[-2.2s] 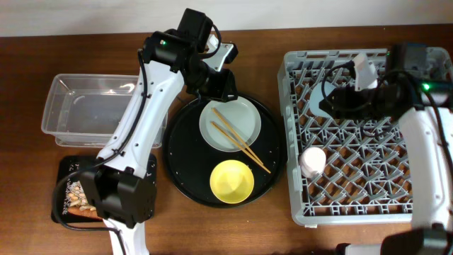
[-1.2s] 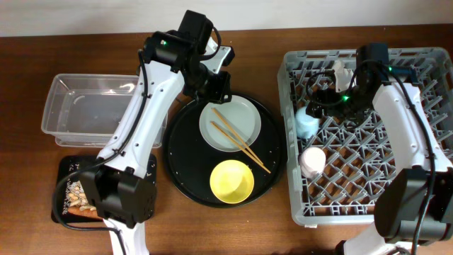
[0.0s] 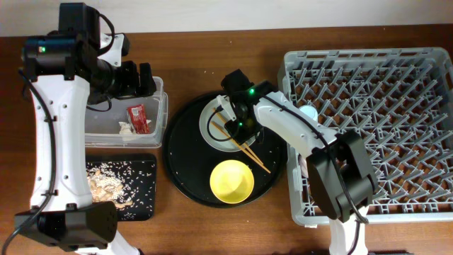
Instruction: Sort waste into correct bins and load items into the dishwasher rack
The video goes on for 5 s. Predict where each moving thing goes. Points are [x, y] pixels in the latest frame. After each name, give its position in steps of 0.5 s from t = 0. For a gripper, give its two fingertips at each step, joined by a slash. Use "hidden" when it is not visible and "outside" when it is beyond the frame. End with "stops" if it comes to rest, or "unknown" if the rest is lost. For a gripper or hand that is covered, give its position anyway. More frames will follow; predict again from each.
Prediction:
wooden chopstick: [238, 137] [238, 137] [239, 136] [253, 108] [352, 89] [331, 119] [326, 115] [326, 115] [326, 115] hidden hidden
wooden chopstick: [240, 147] [240, 147] [240, 147] [240, 147] [240, 147] [240, 147] [240, 147] [240, 147] [240, 147] [259, 131] [300, 111]
robot's right gripper: [235, 139]/[245, 132] [231, 132]/[240, 126] [235, 137]/[239, 133] [249, 105]/[250, 105] [348, 88]/[348, 88] [334, 95]/[349, 93] [273, 106]/[282, 105] [228, 143]/[236, 137] [232, 144]/[235, 142] [230, 133]/[231, 133] [298, 103]/[298, 103]

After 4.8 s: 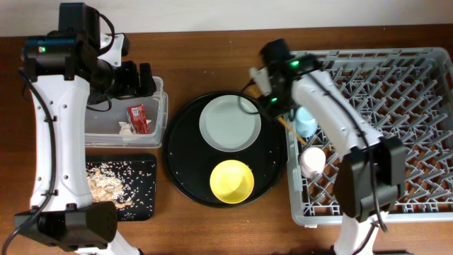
wooden chopstick: [278, 115] [332, 105] [338, 103] [328, 118] hidden [328, 118] stops
pale grey plate: [230, 123] [230, 123] [230, 123] [230, 123] [230, 123] [230, 123] [229, 123] [261, 107] [385, 53] [358, 83] [344, 88]
robot's right gripper: [275, 110]/[275, 110] [327, 98]/[327, 98] [333, 97]/[334, 97] [308, 95]/[318, 95] [251, 112]/[262, 109] [255, 124]/[264, 123] [255, 129]/[258, 128] [266, 87]/[267, 87] [439, 45]/[439, 45] [386, 64]/[386, 64] [351, 68]/[376, 56]

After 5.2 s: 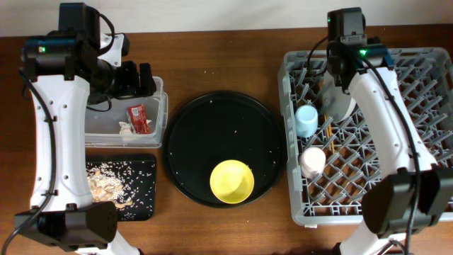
pale grey plate: [339, 91] hidden [348, 89] [348, 89] [348, 89] [348, 89] [348, 89] [344, 79] [343, 73] stops
yellow bowl: [231, 181] [231, 181] [231, 181] [231, 181] [231, 181] [284, 138] [350, 84] [355, 113] [371, 138] [381, 146] [380, 147]
robot's right gripper: [350, 65]/[376, 55] [243, 123]/[269, 110] [206, 178]/[215, 172] [202, 190]/[210, 185] [211, 192]/[218, 188] [209, 173]/[209, 173] [348, 82]/[348, 82] [356, 114]/[356, 114] [373, 112]/[374, 112] [406, 112]/[416, 139] [330, 103]/[367, 108]

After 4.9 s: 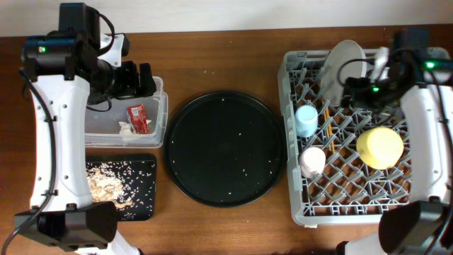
robot's left gripper: [117, 95]/[155, 88] [117, 94]/[155, 88] [117, 94]/[155, 88] [117, 95]/[155, 88] [117, 95]/[155, 88] [117, 95]/[155, 88] [117, 95]/[155, 88] [115, 94]/[154, 88] [83, 160]/[134, 159] [118, 142]/[156, 143] [125, 160]/[161, 161]
robot's right gripper: [341, 102]/[378, 110] [331, 102]/[369, 107] [393, 149]/[452, 155] [381, 201]/[436, 200] [340, 144]/[378, 144] [322, 154]/[358, 154] stops

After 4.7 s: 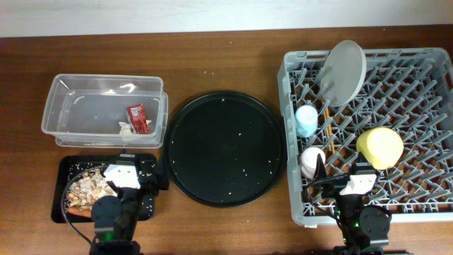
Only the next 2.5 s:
robot's left gripper: [125, 150]/[161, 152] [122, 161]/[160, 165] [106, 164]/[145, 159] [111, 163]/[149, 160] stops

